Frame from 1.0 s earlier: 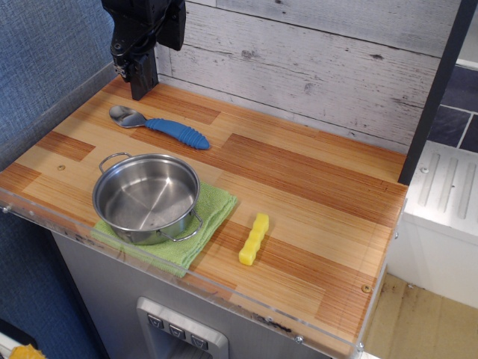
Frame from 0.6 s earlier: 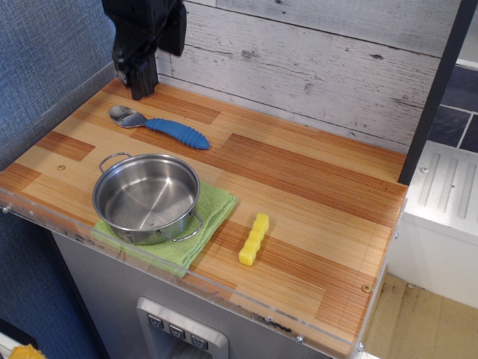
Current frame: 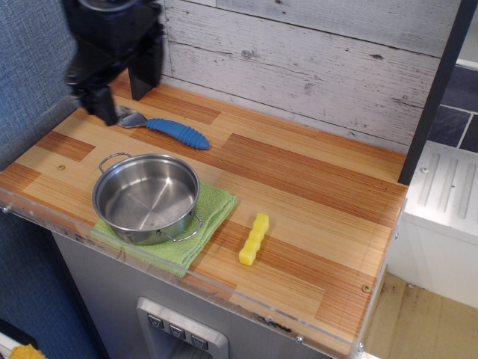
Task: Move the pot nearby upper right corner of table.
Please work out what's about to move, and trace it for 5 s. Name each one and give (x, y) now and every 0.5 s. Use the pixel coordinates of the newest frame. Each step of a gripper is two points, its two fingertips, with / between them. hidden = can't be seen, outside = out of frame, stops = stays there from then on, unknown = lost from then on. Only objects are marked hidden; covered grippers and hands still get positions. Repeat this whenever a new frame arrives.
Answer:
steel pot with two handles: (147, 198) (147, 198) (147, 198) (147, 198) (147, 198) (153, 189) (145, 182) (165, 162) (226, 132) (278, 149) (321, 166)
black robot gripper: (111, 125)/(153, 86) (71, 167)/(126, 132) (64, 197)/(124, 168) (75, 212)/(131, 187) (94, 218)/(137, 201) (106, 215)/(119, 207) (99, 211)/(112, 201) (120, 192)/(133, 182) (181, 160)/(193, 151) (231, 173)/(243, 166) (275, 188)/(287, 182)

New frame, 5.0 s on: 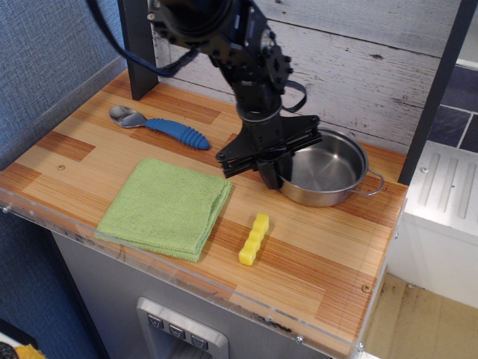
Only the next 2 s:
black robot gripper: (275, 188)/(287, 182) (278, 190)/(294, 181) (267, 194)/(302, 180) (255, 177)/(300, 157) (244, 159)/(298, 134)

